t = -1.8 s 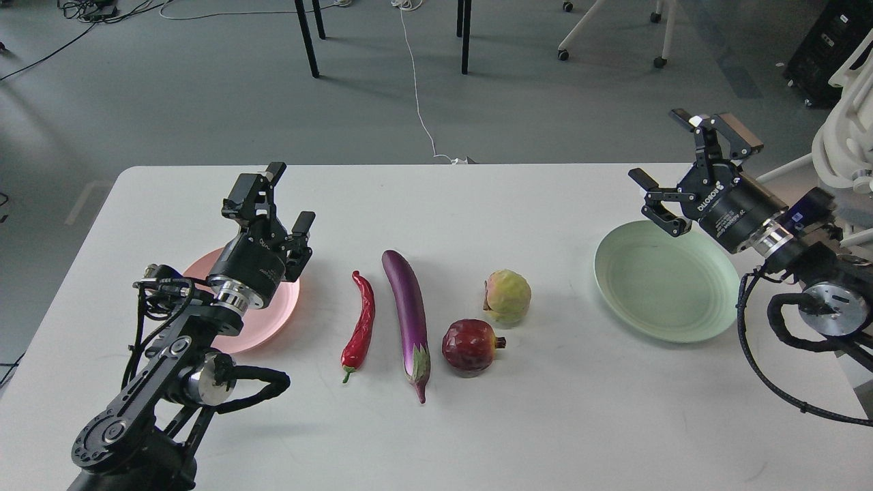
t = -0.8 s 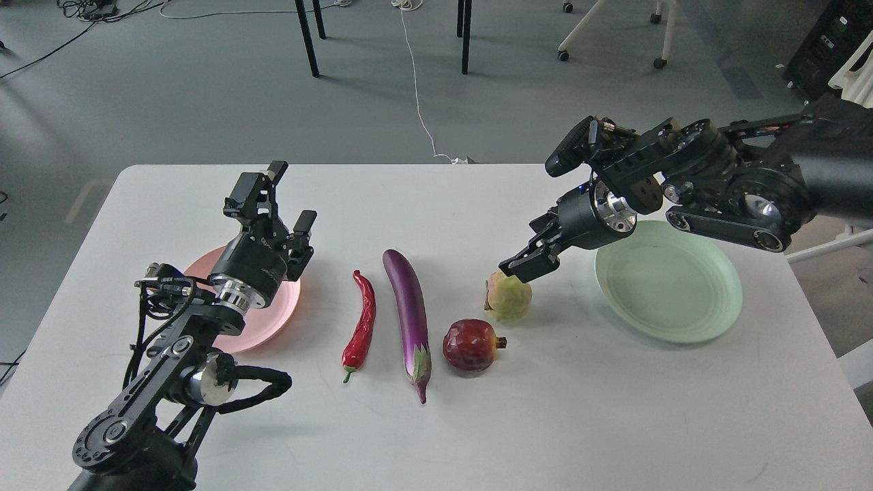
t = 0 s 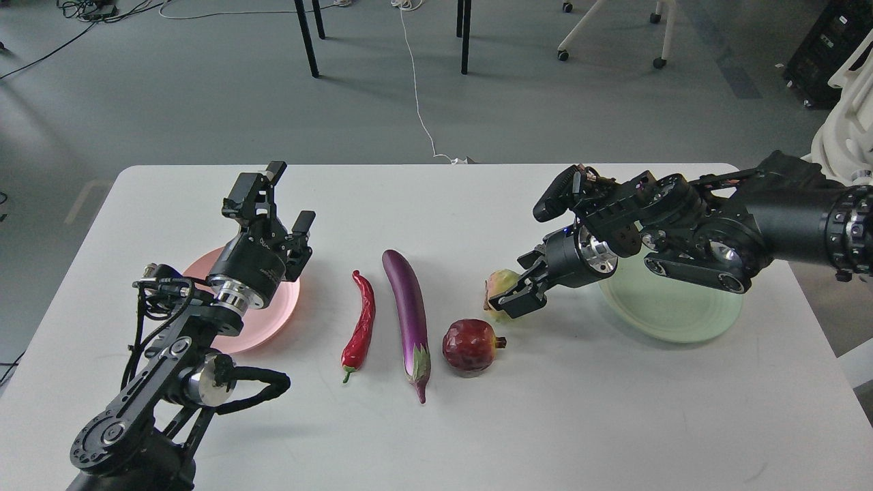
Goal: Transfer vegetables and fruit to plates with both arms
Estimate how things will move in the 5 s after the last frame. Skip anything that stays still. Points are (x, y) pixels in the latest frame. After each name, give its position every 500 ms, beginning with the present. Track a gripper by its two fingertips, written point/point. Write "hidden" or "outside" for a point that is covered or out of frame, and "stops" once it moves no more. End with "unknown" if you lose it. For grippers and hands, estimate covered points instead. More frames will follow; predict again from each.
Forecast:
yellow-green peach: (507, 295) (506, 294) (518, 256) (599, 197) (675, 219) (688, 243) (692, 250) (693, 247) stops
robot's right gripper: (495, 306)/(522, 269) (489, 311)/(507, 283) (497, 279)/(512, 256) (602, 194)/(622, 170) (668, 242)/(690, 219) (681, 261)/(711, 232) (670, 261)/(705, 228) (584, 197)/(618, 160) (462, 318)/(485, 274) (450, 350)/(470, 303) (456, 361)/(470, 322)

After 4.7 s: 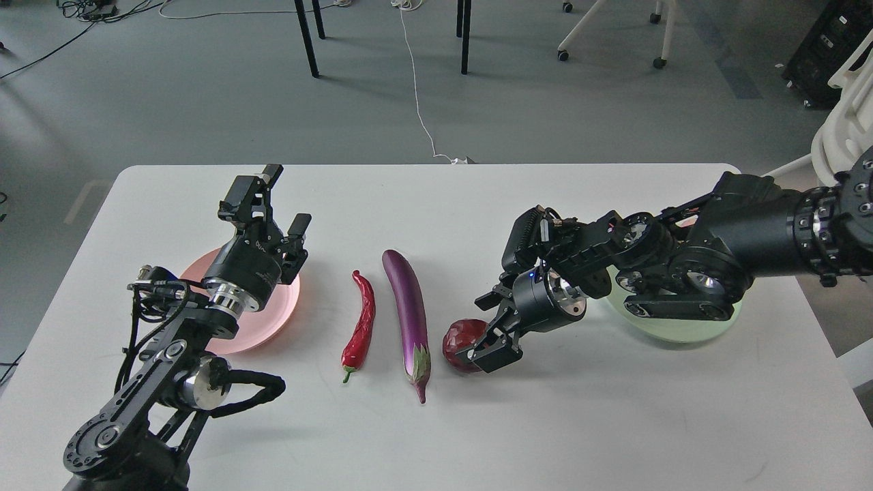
dark red pomegranate: (471, 345) (468, 351) (517, 283) (652, 261) (670, 289) stops
robot's left gripper: (282, 168)/(311, 213) (279, 167)/(309, 212) (276, 167)/(306, 212) (282, 168)/(311, 213) (282, 165)/(312, 211) (266, 158)/(295, 204) (314, 118)/(321, 163) (442, 255)/(399, 238) (461, 272)/(414, 259) (443, 288)/(396, 272) (425, 287)/(379, 272)
robot's right gripper: (462, 358)/(480, 312) (459, 357)/(468, 333) (513, 285)/(524, 261) (659, 275)/(676, 249) (658, 305)/(686, 266) (604, 138)/(643, 121) (656, 72)/(621, 131) (713, 89)/(671, 147) (722, 103)/(679, 160) (720, 111)/(678, 166) (720, 114)/(678, 170)

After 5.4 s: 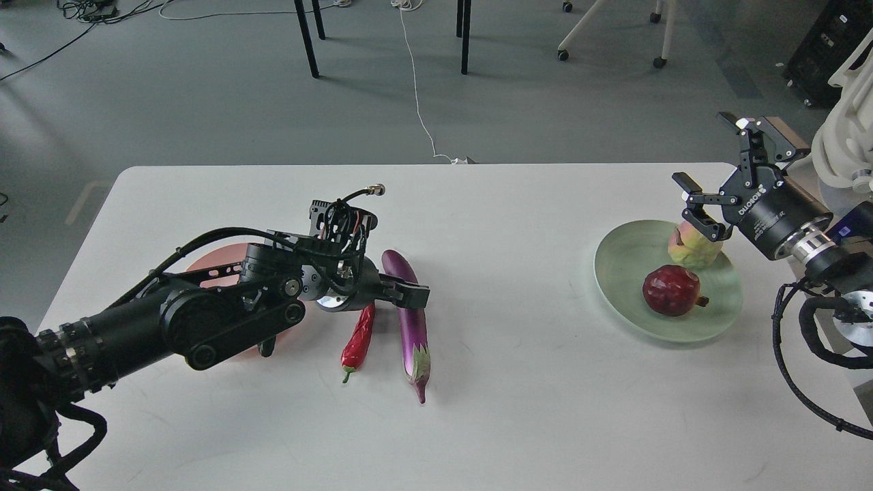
purple eggplant: (411, 322) (414, 323) (418, 324) (430, 307) (315, 254) (197, 267) (193, 295) (220, 316) (212, 317) (201, 315) (201, 315)
robot's left gripper: (423, 297)/(377, 284) (424, 313)/(382, 301) (420, 314)/(407, 312) (461, 305)/(446, 308) (301, 223)/(288, 228) (218, 272)/(203, 268) (211, 302)/(190, 298) (227, 291)/(181, 285) (292, 243)/(248, 235) (386, 285)/(341, 277) (386, 301)/(341, 290)

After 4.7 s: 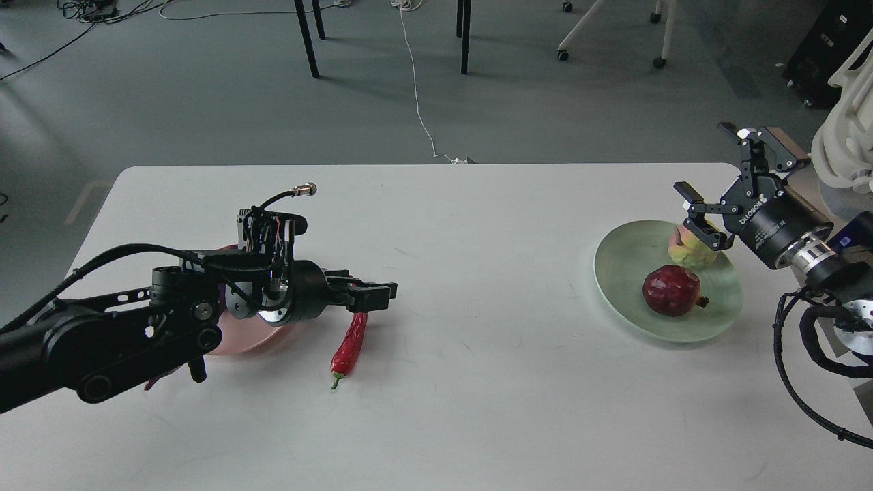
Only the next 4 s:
red chili pepper: (355, 331) (355, 331) (358, 332) (363, 332) (368, 333) (338, 299) (264, 292) (250, 297) (250, 297)
robot's left gripper: (392, 296)/(347, 285) (382, 312)/(338, 298) (377, 320)/(334, 308) (379, 332)/(367, 328) (385, 330)/(379, 328) (351, 275)/(345, 275) (285, 279)/(264, 283) (296, 253)/(250, 267) (331, 58)/(326, 111)

